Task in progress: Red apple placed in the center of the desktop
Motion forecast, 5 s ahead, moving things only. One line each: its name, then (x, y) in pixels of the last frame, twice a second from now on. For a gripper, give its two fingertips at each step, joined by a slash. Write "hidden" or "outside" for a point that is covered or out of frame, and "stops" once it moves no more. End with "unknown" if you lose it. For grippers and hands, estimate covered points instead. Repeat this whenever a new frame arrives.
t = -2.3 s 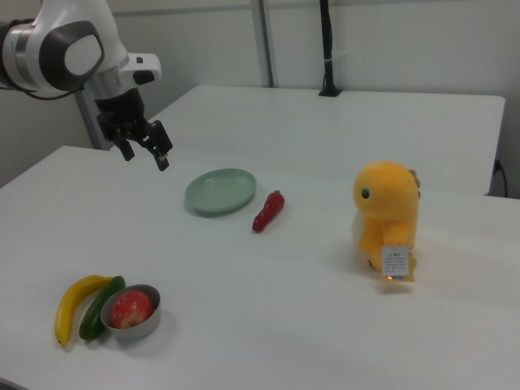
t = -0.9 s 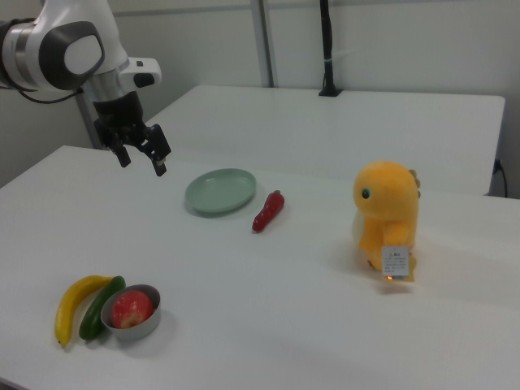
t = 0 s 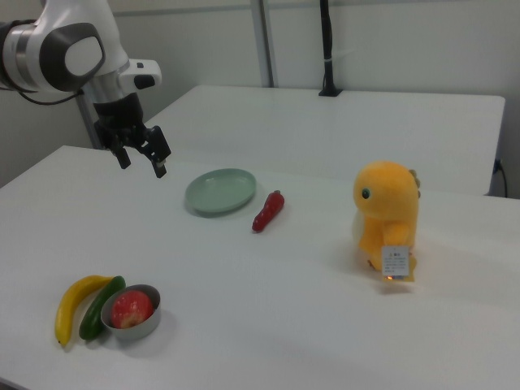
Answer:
gripper: (162, 175)/(130, 167) (151, 202)/(119, 193) (142, 245)/(100, 245) (137, 273)/(90, 276) (144, 289)/(98, 293) (147, 299)/(103, 304) (150, 302)/(106, 308) (150, 306)/(112, 312) (147, 307)/(116, 312) (147, 302)/(116, 307) (145, 293)/(113, 299)

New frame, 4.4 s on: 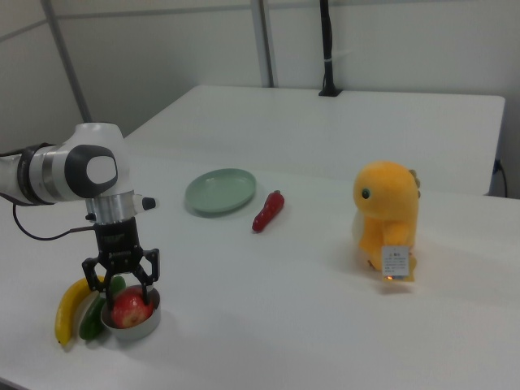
red apple: (132, 310) (128, 304) (132, 288) (153, 252) (172, 230) (182, 239) (189, 246) (194, 252) stops
gripper: (148, 304)/(116, 309) (146, 297)/(114, 302) (140, 291)/(108, 296) (153, 239)/(121, 244) (190, 227)/(163, 230) (193, 237)/(167, 239) (199, 245)/(171, 248) (203, 240)/(166, 245) (193, 206)/(158, 209) (190, 174)/(156, 164) (186, 173)/(156, 163)

